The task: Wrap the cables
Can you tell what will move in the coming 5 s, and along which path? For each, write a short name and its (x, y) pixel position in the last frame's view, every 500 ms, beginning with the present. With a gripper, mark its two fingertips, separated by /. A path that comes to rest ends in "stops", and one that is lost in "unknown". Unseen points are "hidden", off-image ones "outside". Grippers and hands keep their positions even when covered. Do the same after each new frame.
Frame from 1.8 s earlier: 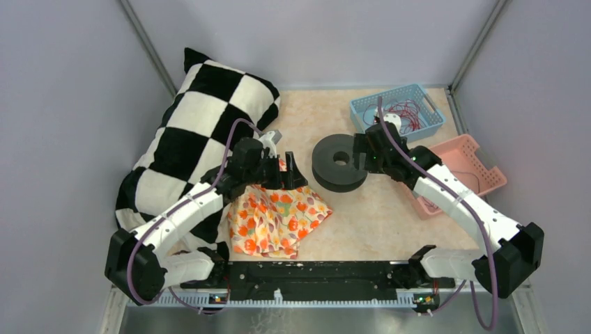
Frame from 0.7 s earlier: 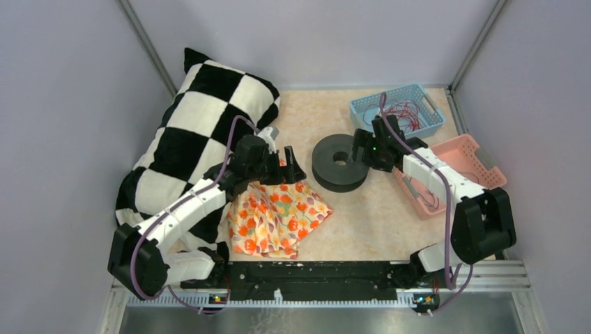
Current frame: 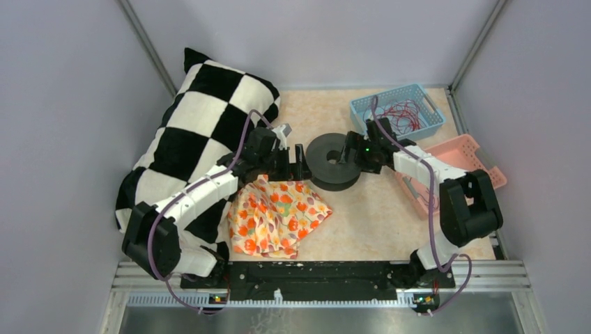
dark grey spool: (332, 161) (325, 160) (319, 158) stops
thin dark blue cable: (441, 187) (441, 187) (441, 187) (441, 187) (441, 187) (439, 183) (434, 165) (418, 159) (377, 160) (356, 160) (354, 161)
robot's left gripper: (292, 178)/(313, 177) (292, 179)/(312, 178) (293, 178)/(313, 179) (293, 183)/(312, 184) (292, 183)/(311, 187) (289, 185)/(309, 189) (285, 167)/(307, 171) (295, 148)/(315, 155) (323, 147)/(339, 159) (329, 144)/(345, 155) (339, 147)/(339, 147)
robot's right gripper: (336, 162)/(359, 169) (373, 144)/(400, 151) (422, 166)/(446, 182) (420, 174)/(436, 184) (422, 179)/(430, 184) (430, 175)/(431, 175) (446, 120)/(447, 120) (420, 135)/(420, 135) (355, 138)/(355, 138) (349, 134)/(349, 134) (349, 136)/(349, 136)

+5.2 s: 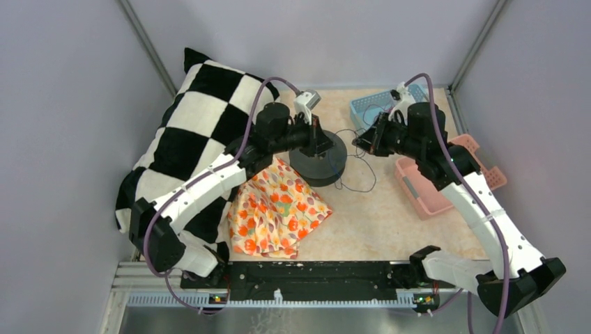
thin dark blue cable: (354, 161) (361, 173) (362, 188) (362, 188) (361, 188) (361, 187) (361, 187) (362, 187) (364, 188) stops
robot's left gripper: (336, 144)/(336, 144) (333, 132)/(333, 132) (335, 150)/(335, 150) (336, 148)/(336, 148) (330, 143)/(330, 143) (331, 143)/(331, 143) (332, 142)/(332, 142) (326, 144)/(333, 147) (273, 132)/(293, 129) (278, 151)/(297, 147) (281, 157)/(298, 152)
robot's right gripper: (354, 141)/(354, 141) (370, 180)/(381, 181) (362, 164)/(379, 167) (351, 154)/(363, 161) (365, 145)/(381, 154) (345, 153)/(355, 156) (349, 159)/(351, 160) (358, 154)/(358, 154) (372, 161)/(372, 161) (375, 171)/(375, 171) (372, 172)/(372, 172)

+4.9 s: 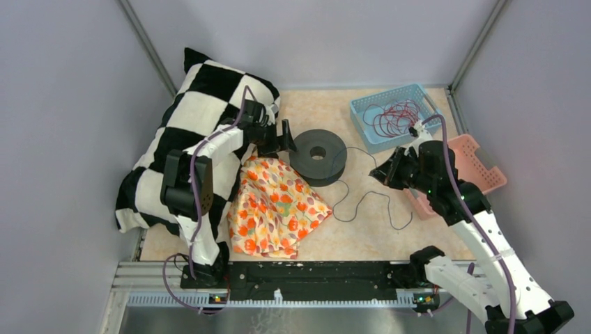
dark grey spool: (319, 158) (322, 158) (325, 158) (328, 158) (328, 158) (328, 158) (332, 157) (332, 158) (327, 156) (326, 160) (319, 154)
robot's left gripper: (279, 157)/(297, 152) (298, 166)/(314, 162) (303, 165)/(318, 162) (293, 157)/(309, 154) (291, 156)/(306, 153) (300, 161)/(310, 157) (306, 158)/(308, 157) (305, 160)/(305, 160) (302, 153)/(302, 153) (300, 158)/(300, 158) (300, 139)/(300, 139)

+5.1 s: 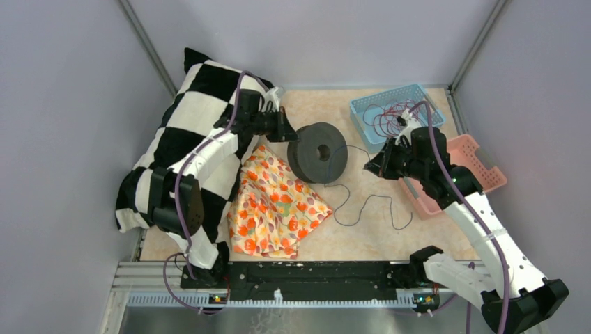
dark grey spool: (318, 153) (325, 164) (324, 170) stops
thin dark blue cable: (367, 190) (368, 192) (369, 196) (370, 196) (371, 195) (373, 191) (378, 188) (381, 191) (374, 192) stops
robot's left gripper: (301, 139)/(301, 139) (325, 144)/(325, 144) (338, 154)/(338, 154) (337, 148)/(340, 149) (325, 128)/(332, 131) (323, 106)/(331, 110) (310, 105)/(318, 109) (321, 114)/(327, 116) (322, 127)/(329, 129) (336, 129)/(347, 125) (343, 132)/(352, 124)
robot's right gripper: (366, 165)/(366, 165) (371, 166)/(371, 166) (372, 176)/(372, 176) (366, 177)/(367, 177) (376, 168)/(376, 168) (362, 156)/(362, 156) (416, 146)/(416, 146) (387, 126)/(388, 126) (352, 133)/(352, 133) (346, 140)/(346, 140) (345, 140)/(345, 140)

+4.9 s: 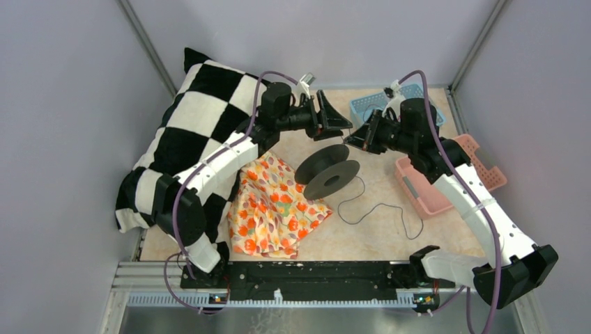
robot's left gripper: (343, 132)/(352, 124) (350, 129)/(350, 129) (338, 143)/(338, 143) (336, 150)/(336, 150) (336, 151)/(336, 151) (328, 153)/(331, 155) (299, 141)/(311, 148) (286, 155)/(301, 167) stops
robot's right gripper: (345, 140)/(345, 140) (343, 141)/(346, 142) (362, 142)/(378, 136) (342, 141)/(357, 130) (330, 133)/(331, 132) (342, 128)/(342, 127) (338, 139)/(338, 139) (340, 139)/(340, 139) (333, 150)/(333, 150) (336, 152)/(336, 152) (336, 159)/(337, 159)

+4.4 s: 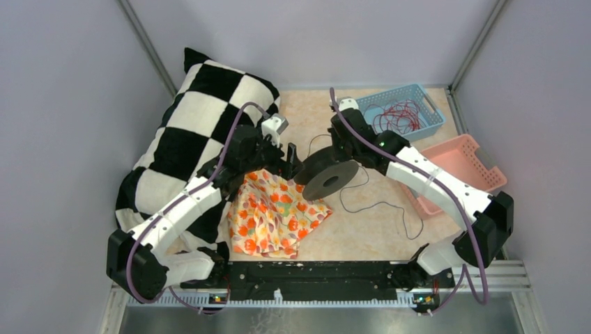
dark grey spool: (327, 173) (328, 173) (329, 173) (330, 173) (330, 173) (330, 172) (331, 172) (333, 172) (336, 172) stops
robot's left gripper: (285, 155)/(304, 166) (287, 156)/(306, 167) (287, 155)/(306, 167) (289, 157)/(307, 170) (294, 162)/(310, 176) (303, 157)/(317, 169) (300, 150)/(316, 164) (300, 138)/(313, 152) (310, 145)/(320, 160) (317, 143)/(325, 158) (328, 144)/(336, 158)
robot's right gripper: (336, 150)/(336, 150) (336, 159)/(337, 159) (339, 141)/(340, 141) (344, 153)/(344, 153) (337, 156)/(337, 156) (333, 156)/(334, 156) (333, 157)/(333, 157) (343, 156)/(343, 156) (349, 151)/(349, 151) (354, 149)/(355, 149) (355, 149)/(355, 149)

